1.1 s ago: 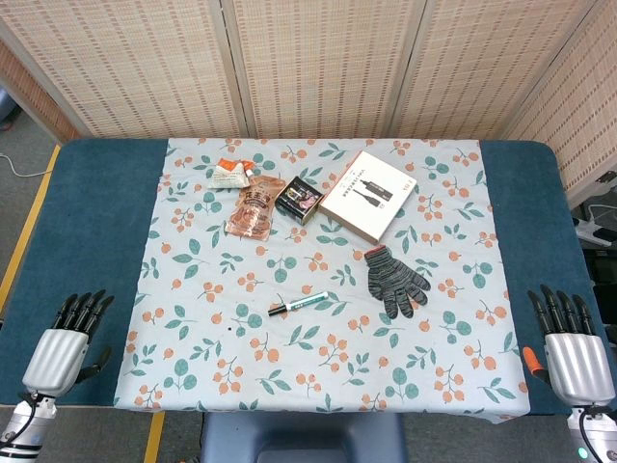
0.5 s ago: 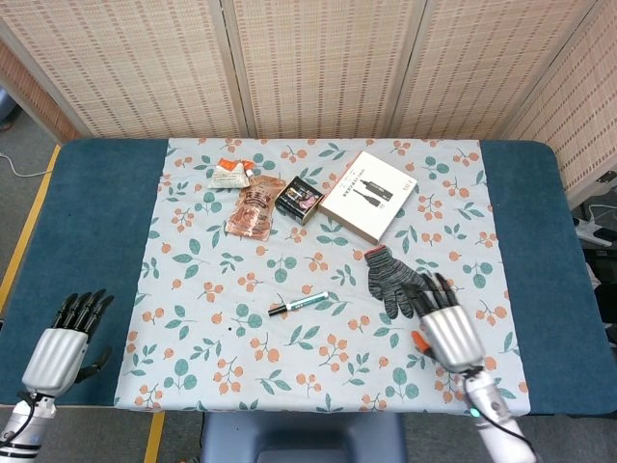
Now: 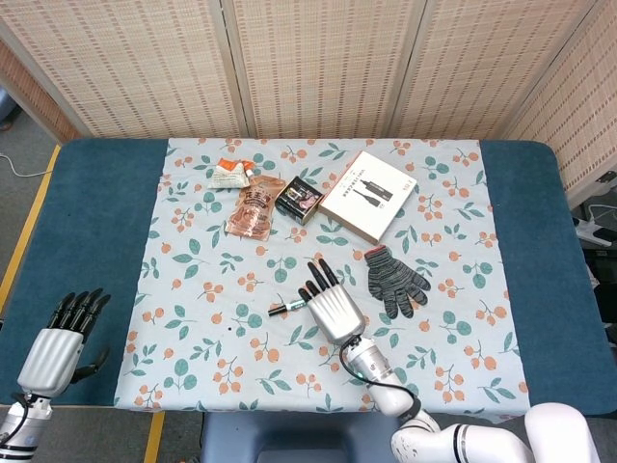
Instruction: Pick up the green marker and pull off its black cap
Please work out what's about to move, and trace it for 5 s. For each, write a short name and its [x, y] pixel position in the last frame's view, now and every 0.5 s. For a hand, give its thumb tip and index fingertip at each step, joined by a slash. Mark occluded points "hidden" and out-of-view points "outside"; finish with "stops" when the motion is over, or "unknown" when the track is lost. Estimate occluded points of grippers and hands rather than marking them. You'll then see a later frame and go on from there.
green and white marker: [302, 303] [302, 303] [301, 307] [301, 311] [300, 310] [298, 306] [299, 300] [297, 298] [293, 298] [290, 300] [287, 301]
black marker cap: [278, 311] [278, 311] [277, 313] [278, 318] [274, 315] [272, 307] [272, 300] [270, 298] [265, 297] [262, 298] [260, 298]
left robot hand: [107, 348]/[110, 295] [107, 348]/[110, 295] [107, 348]/[109, 295] [106, 348]/[108, 295] [106, 350]/[109, 296] [142, 343]/[147, 301] [202, 331]/[208, 310] [248, 316]/[254, 289] [263, 308]/[266, 291] [266, 305]/[268, 292] [267, 303]/[268, 292]
right robot hand: [310, 311]/[299, 290] [308, 307]/[300, 286] [305, 310]/[297, 290] [303, 313]/[294, 292] [301, 313]/[293, 293] [303, 310]/[293, 290] [308, 305]/[297, 285] [305, 303]/[296, 283] [300, 303]/[292, 283] [296, 304]/[290, 284] [293, 306]/[287, 285]

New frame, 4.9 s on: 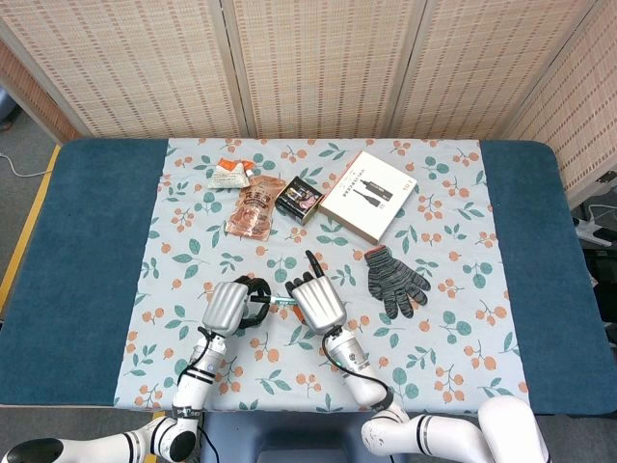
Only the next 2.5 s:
green and white marker: [287, 302] [286, 299] [292, 297] [299, 302] [306, 308] [305, 306]
black marker cap: [260, 299] [259, 294] [255, 292] [246, 292] [241, 298] [245, 297]
left robot hand: [267, 304]/[268, 292] [266, 300]/[266, 290] [264, 297]/[264, 288] [254, 298]/[254, 287] [239, 303]/[241, 280] [230, 304]/[235, 262]
right robot hand: [294, 306]/[287, 286] [291, 305]/[286, 285] [295, 303]/[290, 283] [306, 307]/[299, 287] [320, 316]/[308, 286] [329, 319]/[309, 276]

